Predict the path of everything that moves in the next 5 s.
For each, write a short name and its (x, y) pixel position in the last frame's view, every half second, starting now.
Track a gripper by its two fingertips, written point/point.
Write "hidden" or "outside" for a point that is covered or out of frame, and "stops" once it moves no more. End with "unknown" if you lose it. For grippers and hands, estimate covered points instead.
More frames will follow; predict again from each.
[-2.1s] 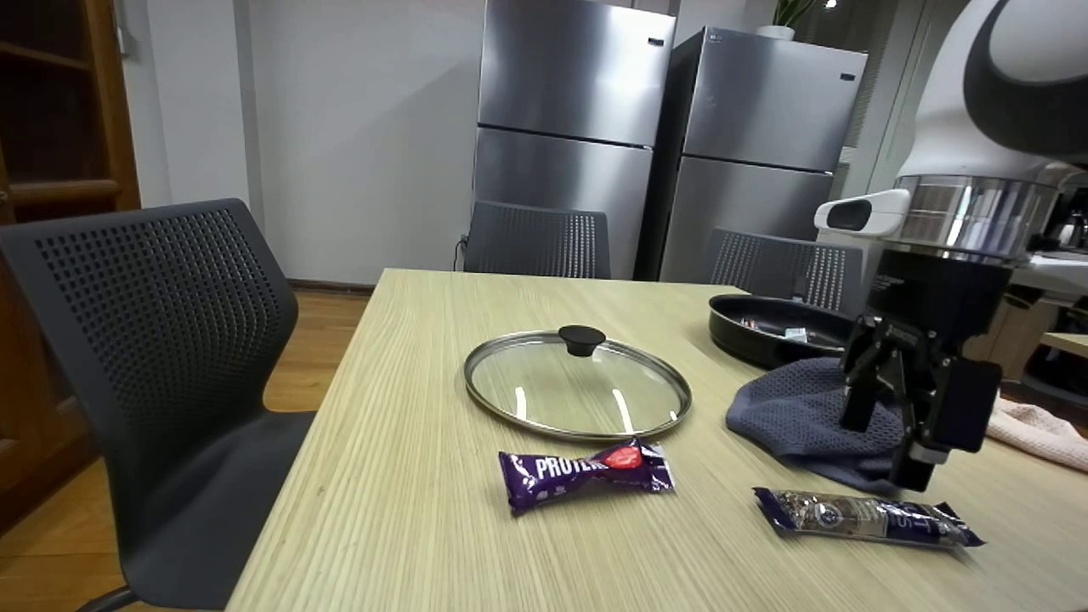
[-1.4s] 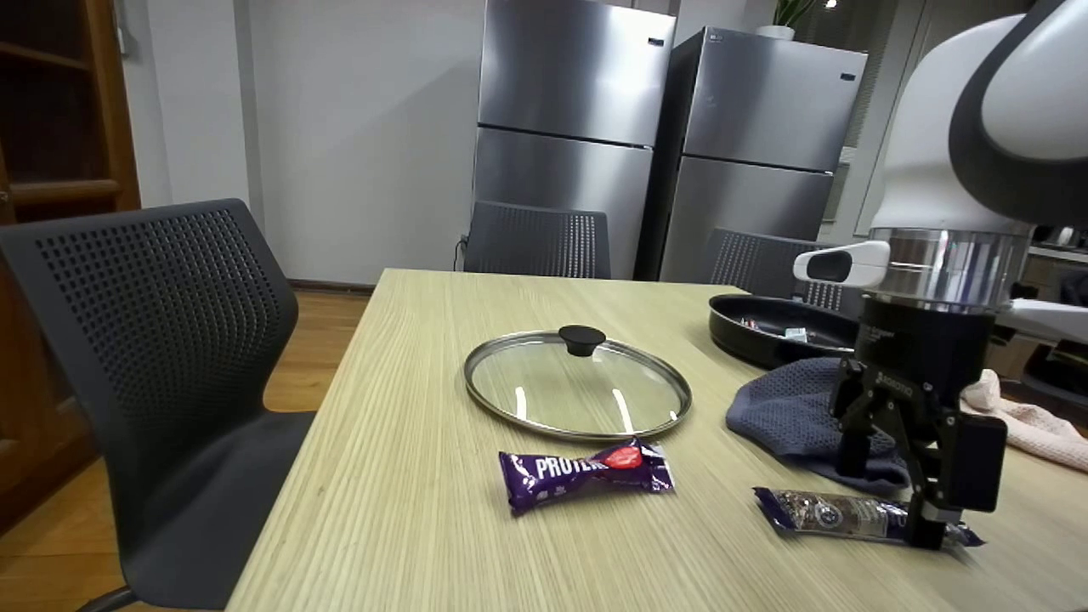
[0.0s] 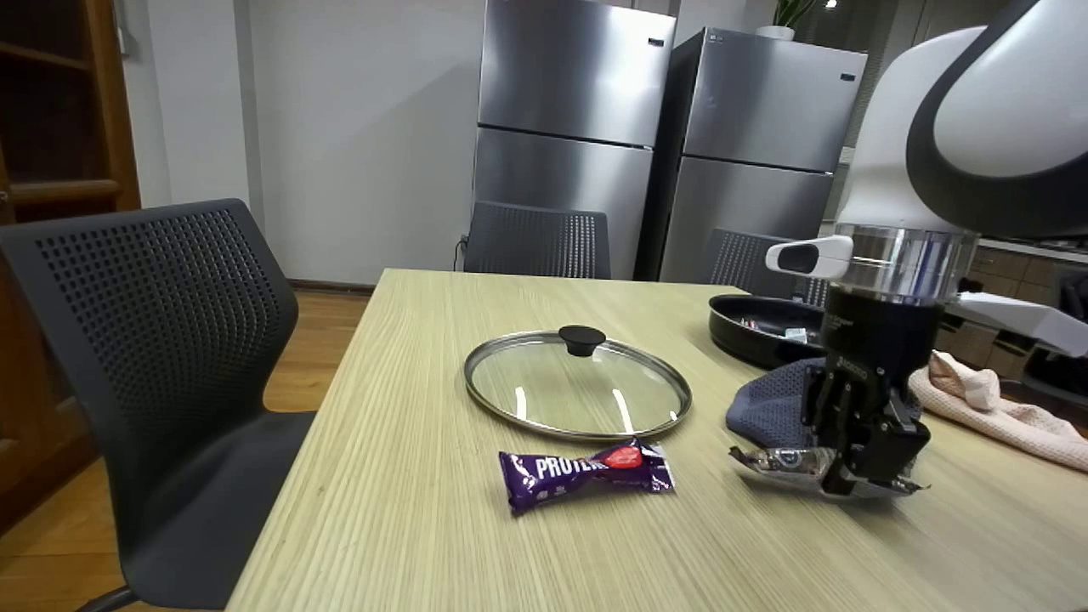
nut bar in clear and dark blue wrapper: (828, 471) (799, 378) (796, 282) (796, 272) (796, 261) (806, 274) (817, 291) (827, 308) (819, 340) stops
gripper: (827, 488)/(836, 497) (798, 392)/(803, 399) (791, 296)/(792, 300) (808, 250)/(806, 253) (794, 265)/(789, 265) (783, 281)/(776, 279) (807, 298)/(800, 296) (823, 304)/(816, 302) (833, 311)/(807, 302) (826, 292)/(782, 282) (800, 290)/(768, 289)

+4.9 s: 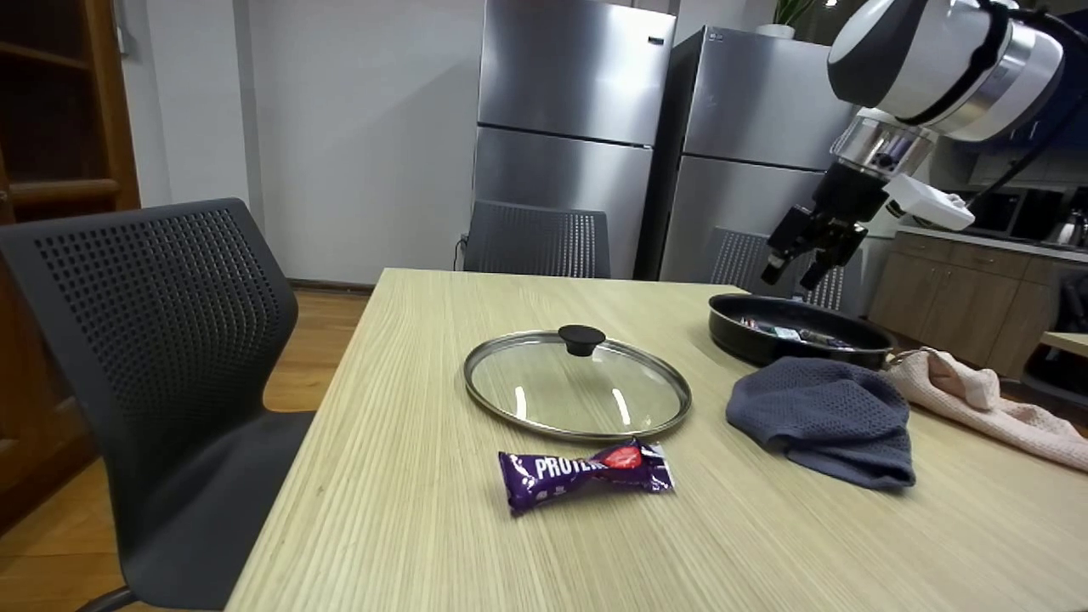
gripper: (803, 287)/(769, 285) (774, 321)/(760, 333) (733, 364)/(748, 398) (677, 396)/(726, 456) (673, 404)/(725, 466) (668, 409)/(727, 474) (627, 413)/(697, 483) (558, 428)/(623, 498) (534, 467)/(596, 535) (528, 476)/(566, 520) (526, 495)/(546, 517)

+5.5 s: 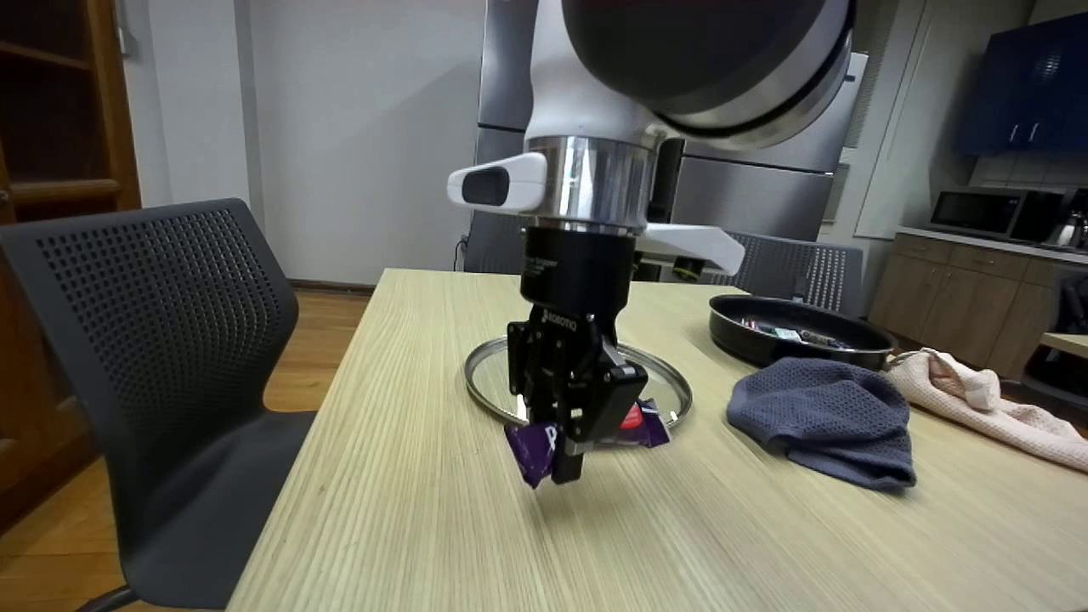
purple protein bar: (587, 437) (639, 360) (719, 321) (761, 302) (802, 282) (819, 270) (792, 292) (775, 328) stops
gripper: (540, 463)/(563, 482) (594, 376)/(614, 389) (672, 330)/(687, 341) (741, 301)/(753, 309) (800, 273)/(808, 278) (782, 267)/(784, 272) (760, 275)/(760, 280) (749, 259)/(749, 271) (718, 258)/(727, 272) (673, 262)/(700, 279) (674, 263)/(704, 280)

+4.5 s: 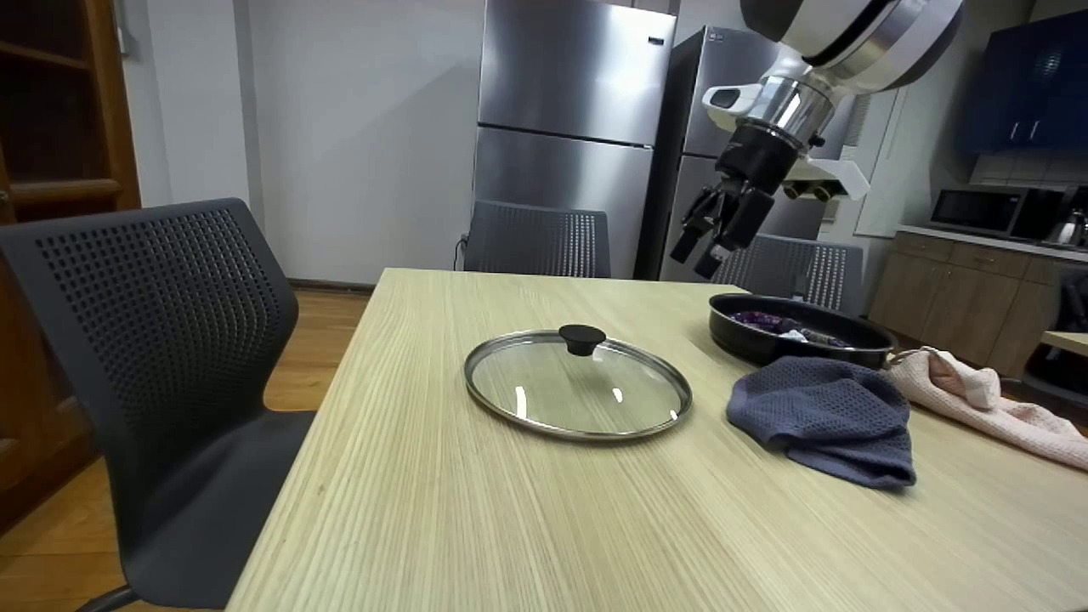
gripper: (675, 262)/(702, 279) (674, 263)/(704, 280) (672, 265)/(701, 281) (630, 270)/(636, 281) (607, 281)/(578, 288) (607, 301)/(565, 311) (607, 303)/(565, 313) (612, 310)/(571, 320) (606, 321)/(565, 332) (601, 329)/(560, 340) (599, 334)/(560, 345)

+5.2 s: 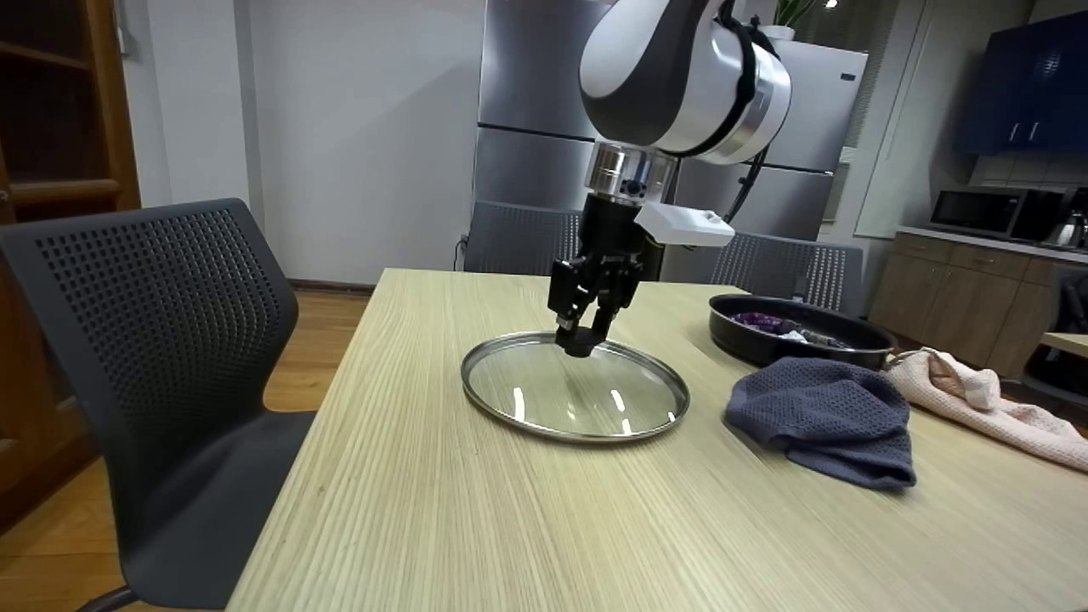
glass lid with black knob: (575, 386) (575, 386) (579, 381) (600, 337) (646, 303) (704, 291) (753, 289) (794, 290) (802, 296) (801, 302) (801, 308)
gripper: (594, 338)/(564, 347) (593, 339)/(564, 348) (595, 337)/(567, 345) (615, 295)/(587, 300) (661, 261)/(633, 261) (724, 254)/(695, 249) (773, 257)/(742, 250) (822, 262)/(789, 253) (831, 269)/(798, 259) (827, 279)/(794, 269) (822, 284)/(788, 273)

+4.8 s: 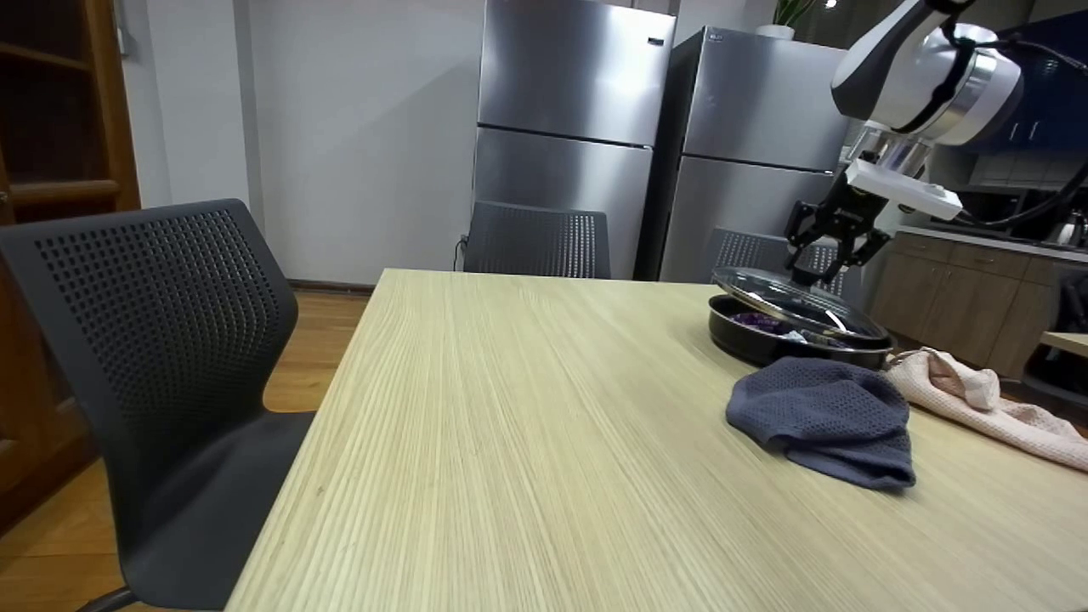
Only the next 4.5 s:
gripper: (822, 282)/(789, 271) (823, 286)/(789, 275) (827, 287)/(791, 277) (835, 261)/(782, 246) (827, 246)/(775, 231) (826, 240)/(773, 225) (837, 246)/(782, 237) (852, 264)/(796, 258) (839, 263)/(783, 258) (836, 263)/(781, 257)

